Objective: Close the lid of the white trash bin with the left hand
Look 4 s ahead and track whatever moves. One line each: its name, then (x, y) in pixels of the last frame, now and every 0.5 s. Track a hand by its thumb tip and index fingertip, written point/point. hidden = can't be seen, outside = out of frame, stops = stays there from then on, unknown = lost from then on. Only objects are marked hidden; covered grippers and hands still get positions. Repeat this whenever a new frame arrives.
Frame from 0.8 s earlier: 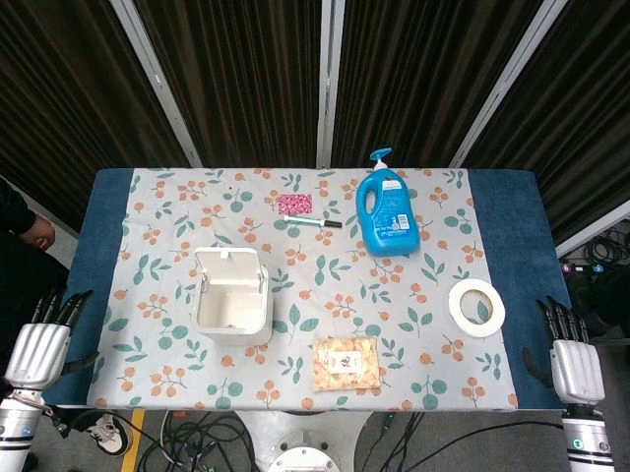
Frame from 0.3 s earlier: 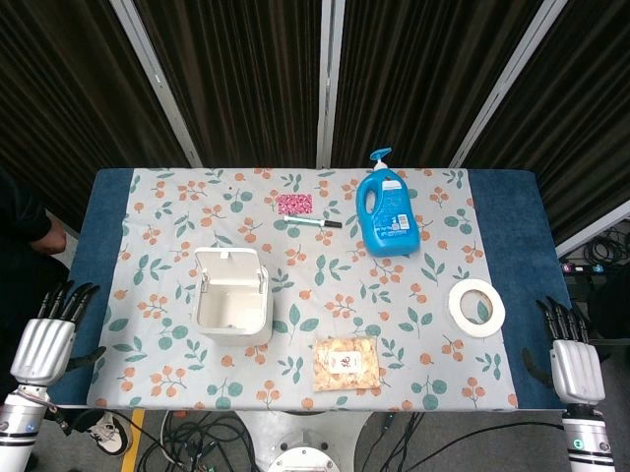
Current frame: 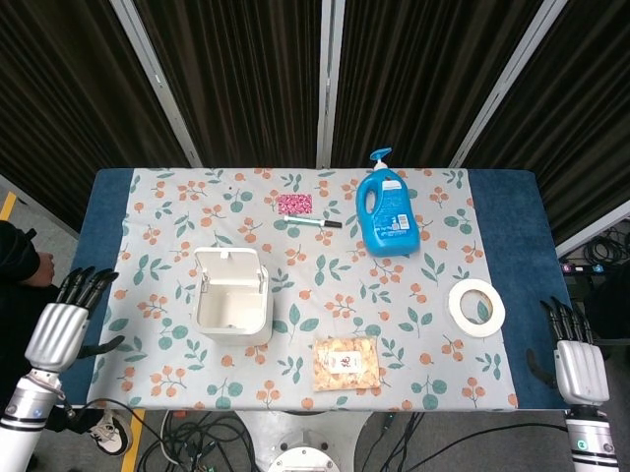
white trash bin lid: (229, 265) (229, 265) (229, 267) (227, 277) (228, 291) (230, 297) stops
left robot hand: (124, 337)/(118, 273) (169, 318)/(177, 251) (197, 316)/(216, 247) (197, 341)/(220, 272) (195, 357)/(219, 292) (194, 362)/(220, 302) (193, 363)/(219, 307) (191, 361)/(217, 304) (131, 330)/(137, 267)

